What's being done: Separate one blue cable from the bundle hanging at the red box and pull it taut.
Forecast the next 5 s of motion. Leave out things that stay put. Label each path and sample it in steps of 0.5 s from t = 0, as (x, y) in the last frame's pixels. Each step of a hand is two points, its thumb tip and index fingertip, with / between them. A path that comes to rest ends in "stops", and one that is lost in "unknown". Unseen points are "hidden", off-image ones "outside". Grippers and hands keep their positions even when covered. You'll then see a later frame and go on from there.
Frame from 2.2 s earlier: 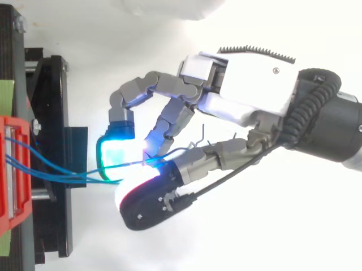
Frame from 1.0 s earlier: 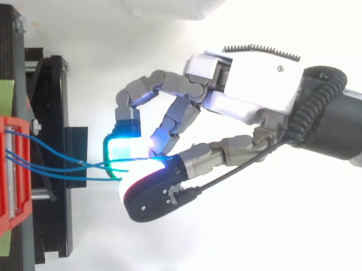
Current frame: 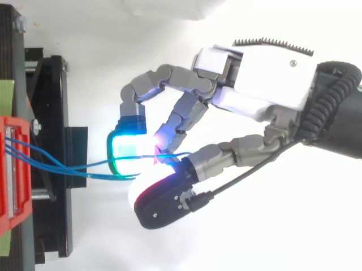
blue cable: (107, 161) (108, 159) (109, 158) (110, 156) (113, 157) (115, 157) (116, 158) (116, 158) (116, 159) (117, 161) (118, 162)
blue cable with white mark: (104, 177) (103, 179) (102, 181) (98, 186) (82, 200) (69, 210) (70, 209) stops
blue cable: (114, 178) (115, 180) (115, 182) (116, 184) (118, 184) (120, 185) stops
robot hand with glowing fingertips: (136, 204)/(130, 173) (135, 204)/(129, 175) (134, 204)/(128, 177) (132, 203)/(126, 178) (128, 196)/(125, 177) (124, 190)/(124, 176) (123, 183)/(124, 177) (119, 168)/(124, 178) (118, 164)/(125, 178) (121, 177)/(126, 177) (123, 188)/(127, 176)

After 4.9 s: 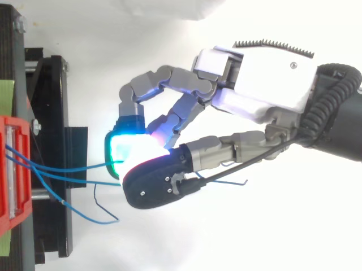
blue cable: (118, 162) (118, 161) (114, 163) (115, 154) (116, 144) (116, 137) (117, 134) (118, 137) (119, 135) (122, 127) (122, 122)
blue cable with white mark: (71, 207) (71, 207) (64, 210) (63, 204) (63, 197) (63, 194) (64, 194) (64, 192) (66, 186) (66, 188) (69, 174)
blue cable: (122, 185) (122, 185) (120, 189) (120, 185) (121, 182) (121, 180) (121, 180) (122, 182) (123, 173) (124, 172) (75, 187)
robot hand with glowing fingertips: (124, 188)/(127, 177) (122, 189)/(127, 175) (124, 190)/(130, 176) (128, 177)/(130, 171) (131, 164)/(130, 166) (135, 152)/(131, 162) (139, 144)/(134, 160) (136, 145)/(137, 158) (148, 140)/(151, 146) (171, 120)/(172, 127) (178, 106)/(178, 116)

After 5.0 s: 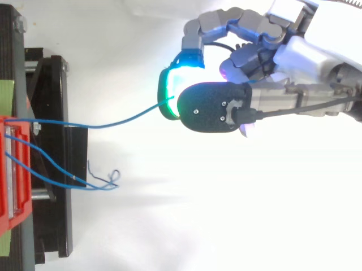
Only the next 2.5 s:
blue cable: (122, 122) (123, 131) (123, 146) (122, 158) stops
blue cable: (75, 187) (69, 186) stops
robot hand with glowing fingertips: (178, 106)/(178, 116) (170, 124)/(169, 126) (174, 142)/(171, 143) (172, 160)/(164, 156) (170, 165)/(163, 157) (170, 165)/(163, 158)

